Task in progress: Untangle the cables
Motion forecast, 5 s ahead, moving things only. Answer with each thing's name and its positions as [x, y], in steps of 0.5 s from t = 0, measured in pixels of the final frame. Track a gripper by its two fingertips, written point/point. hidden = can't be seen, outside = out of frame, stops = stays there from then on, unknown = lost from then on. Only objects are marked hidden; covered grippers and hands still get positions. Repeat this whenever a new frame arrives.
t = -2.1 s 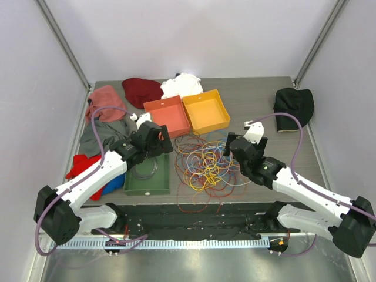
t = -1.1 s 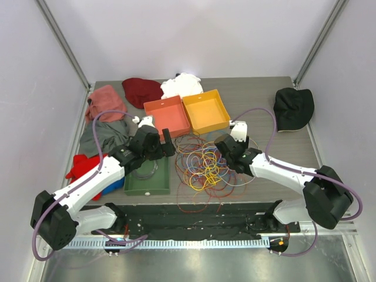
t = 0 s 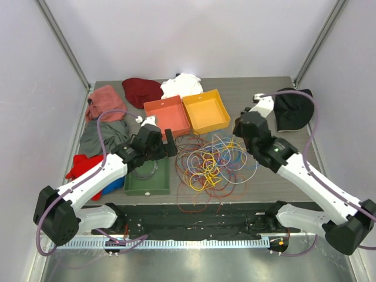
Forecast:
orange-yellow cable: [214, 149] [228, 124] [233, 101] [228, 110] [219, 98] [212, 97] [207, 107] [206, 113] stops
orange-yellow cable: [216, 159] [221, 158] [225, 157] stops
blue cable: [224, 156] [234, 157] [236, 155] stops
robot's left gripper: [157, 154]/[176, 150] [166, 139]/[185, 137] [166, 133]/[184, 132] [164, 130]/[182, 131] [144, 149]/[163, 148] [139, 152]/[159, 150] [140, 153]/[160, 150] [141, 154]/[160, 151] [150, 155]/[169, 152] [159, 158]/[177, 155] [159, 158]/[178, 154]
robot's right gripper: [239, 121]/[239, 121] [238, 82]/[238, 82] [251, 51]/[251, 51] [230, 81]/[230, 81] [219, 65]/[219, 66] [217, 56]/[217, 56] [207, 71]/[207, 71] [202, 90]/[217, 92] [204, 118]/[219, 118] [223, 151]/[234, 152] [220, 158]/[230, 158]

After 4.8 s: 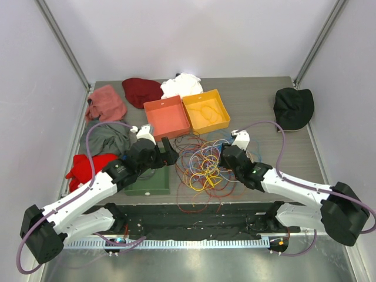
orange-yellow cable: [226, 157] [224, 155] [214, 144] [219, 109] [223, 84] [220, 71] [221, 83] [220, 86] [218, 89] [218, 89] [220, 86]
robot's left gripper: [159, 158]/[178, 154] [159, 158]/[177, 154] [158, 159]/[177, 155] [157, 157]/[175, 154] [154, 157]/[172, 153] [162, 148]/[179, 145] [179, 124]/[197, 128] [191, 117]/[208, 124] [191, 124]/[207, 136] [208, 124]/[213, 127] [205, 79]/[205, 79]
robot's right gripper: [221, 156]/[232, 156] [222, 154]/[223, 154] [215, 113]/[215, 113] [219, 64]/[220, 64] [221, 7]/[221, 8] [216, 18]/[216, 18] [223, 35]/[223, 35] [223, 41]/[223, 41] [220, 46]/[220, 46] [222, 51]/[222, 51] [226, 53]/[226, 53]

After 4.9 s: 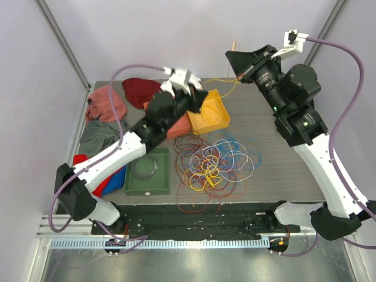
orange-yellow cable: [220, 86] [219, 86] [217, 86] [215, 91] [213, 99] [210, 107] [207, 113] stops
robot's left gripper: [207, 91]/[207, 91] [205, 73]/[205, 73] [200, 91]/[200, 91] [200, 99]/[203, 99] [189, 108]/[206, 107] [164, 106]/[184, 100] [153, 134]/[173, 129] [154, 140]/[174, 136] [166, 154]/[186, 153] [171, 163]/[191, 163] [170, 165]/[190, 165]
robot's right gripper: [229, 53]/[229, 53] [214, 55]/[215, 55] [216, 60]/[216, 60] [214, 73]/[214, 73] [210, 77]/[211, 77] [206, 82]/[206, 82] [204, 99]/[212, 101] [212, 105]/[225, 106] [217, 158]/[226, 157] [225, 160]/[234, 161] [225, 165]/[237, 165]

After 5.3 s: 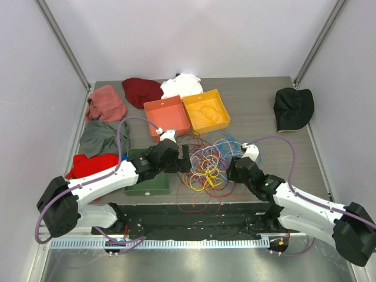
blue cable: [236, 155] [230, 150] [235, 100] [240, 72] [215, 91] [198, 97] [182, 96] [168, 93] [167, 93] [166, 105] [168, 118]
white cable: [219, 159] [215, 155] [215, 151] [214, 154] stops
bright yellow cable: [204, 173] [204, 173] [194, 174] [195, 177] stops
red cable: [207, 172] [207, 172] [207, 169] [218, 178] stops
robot's left gripper: [171, 165]/[191, 165] [171, 166]/[190, 166] [169, 159]/[188, 159] [175, 151]/[191, 154] [175, 141]/[191, 146] [149, 160]/[166, 158] [141, 168]/[155, 165] [141, 169]/[155, 166] [141, 169]/[156, 166] stops
robot's right gripper: [228, 171]/[236, 171] [230, 152]/[230, 152] [243, 80]/[243, 80] [249, 46]/[249, 46] [223, 72]/[223, 72] [191, 66]/[191, 66] [170, 64]/[171, 64] [168, 70]/[168, 70] [160, 43]/[160, 43] [165, 85]/[165, 85] [161, 103]/[174, 102]

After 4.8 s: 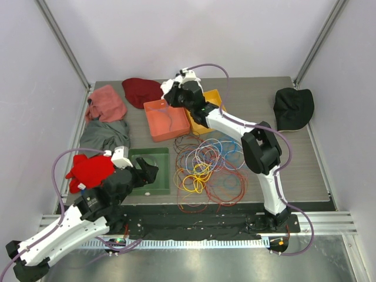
blue cable: [166, 115] [171, 122] stops
blue cable: [235, 155] [235, 155] [235, 155] [235, 155] [234, 154] [233, 152] [236, 123] [242, 102] [232, 111] [228, 116] [226, 121]
robot's left gripper: [142, 170]/[157, 167] [143, 168]/[160, 166] [155, 168]/[172, 167] [159, 169]/[176, 168] [160, 169]/[177, 167] [161, 169]/[178, 167] [162, 161]/[180, 161] [176, 143]/[191, 149] [200, 127]/[212, 138] [212, 133]/[222, 147] [230, 135]/[242, 148]
robot's right gripper: [164, 97]/[167, 97] [178, 104]/[193, 104] [237, 134]/[249, 140] [236, 141]/[248, 147] [234, 138]/[242, 143] [239, 133]/[239, 133] [243, 69]/[243, 69] [248, 35]/[248, 35] [226, 63]/[226, 63] [222, 81]/[222, 81] [218, 85]/[218, 85]

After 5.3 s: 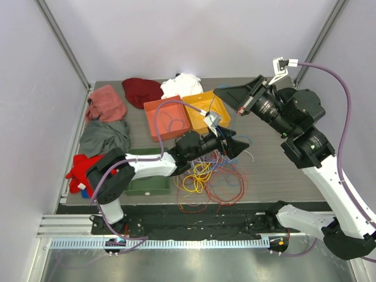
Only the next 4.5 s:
blue cable: [226, 123] [226, 125] [192, 110] [163, 106] [165, 110] [167, 119] [172, 118] [177, 114] [175, 117] [175, 120]
robot's left gripper: [236, 133]/[248, 144] [232, 144]/[232, 144] [205, 134]/[205, 134] [175, 95]/[175, 95] [176, 96]/[176, 96] [171, 108]/[172, 108] [167, 113]/[171, 113] [160, 109]/[173, 108] [157, 121]/[172, 122] [167, 131]/[182, 132]
robot's right gripper: [216, 90]/[216, 90] [235, 96]/[235, 96] [233, 109]/[245, 112] [235, 129]/[246, 131] [234, 139]/[245, 141] [232, 142]/[242, 144] [231, 143]/[242, 145] [231, 143]/[241, 145] [228, 142]/[239, 144] [226, 142]/[237, 144]

